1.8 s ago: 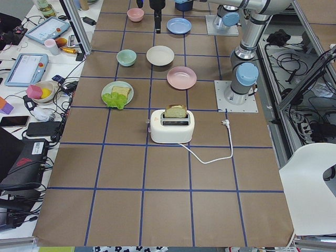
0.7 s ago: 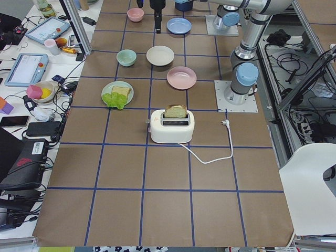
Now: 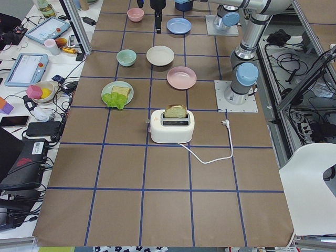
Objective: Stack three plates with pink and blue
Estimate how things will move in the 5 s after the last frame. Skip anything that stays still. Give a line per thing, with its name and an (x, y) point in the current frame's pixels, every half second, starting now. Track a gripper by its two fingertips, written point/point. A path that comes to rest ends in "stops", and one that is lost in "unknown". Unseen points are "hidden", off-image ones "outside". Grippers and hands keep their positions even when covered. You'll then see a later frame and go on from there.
robot's left gripper: (159, 34)/(159, 23) (159, 34)/(159, 23) (159, 34)/(160, 23) (160, 34)/(160, 23) (161, 34)/(161, 23) (167, 41)/(168, 31) (175, 54)/(176, 45) (181, 67)/(183, 59) (185, 72)/(186, 66) (186, 72)/(187, 68) (186, 70)/(186, 70)

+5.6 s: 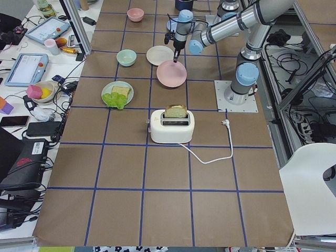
pink plate: (172, 74) (161, 63) (156, 52) (157, 51) (160, 52) (160, 55) stops
robot's left gripper: (175, 63)/(175, 63) (164, 52)/(164, 52) (157, 40)/(157, 40) (160, 40)/(160, 40) (163, 42)/(163, 42) (162, 46)/(163, 43) (160, 43)/(162, 36) (160, 39)/(162, 31) (163, 35)/(164, 25) (165, 35)/(166, 26) (162, 36)/(162, 26)
robot's right gripper: (155, 1)/outside (159, 3)/outside (163, 3)/outside (171, 8)/(172, 1) (177, 14)/(177, 7) (178, 17)/(179, 11) (179, 17)/(179, 11) (179, 18)/(179, 11) (181, 21)/(182, 14) (181, 23)/(182, 16) (182, 23)/(182, 20)

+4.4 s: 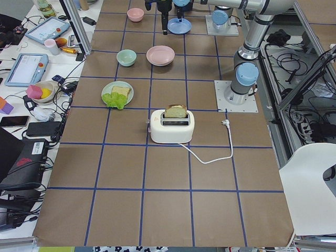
blue plate: (179, 26) (179, 26) (178, 26) (177, 26) (176, 25) (173, 22) (166, 27) (157, 35) (156, 42) (157, 48) (158, 49)
robot's right gripper: (181, 22)/(182, 16) (182, 23)/(182, 20) (181, 22)/(182, 21) (179, 21)/(180, 20) (179, 20)/(179, 20) (177, 16)/(177, 16) (172, 17)/(172, 17) (163, 28)/(163, 28) (161, 38)/(161, 38) (163, 40)/(163, 40) (164, 41)/(165, 41)

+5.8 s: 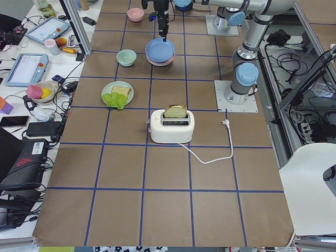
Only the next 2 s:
robot's right gripper: (165, 42)/(166, 42) (165, 43)/(166, 42) (157, 37)/(160, 32) (151, 20)/(152, 13) (150, 2)/outside

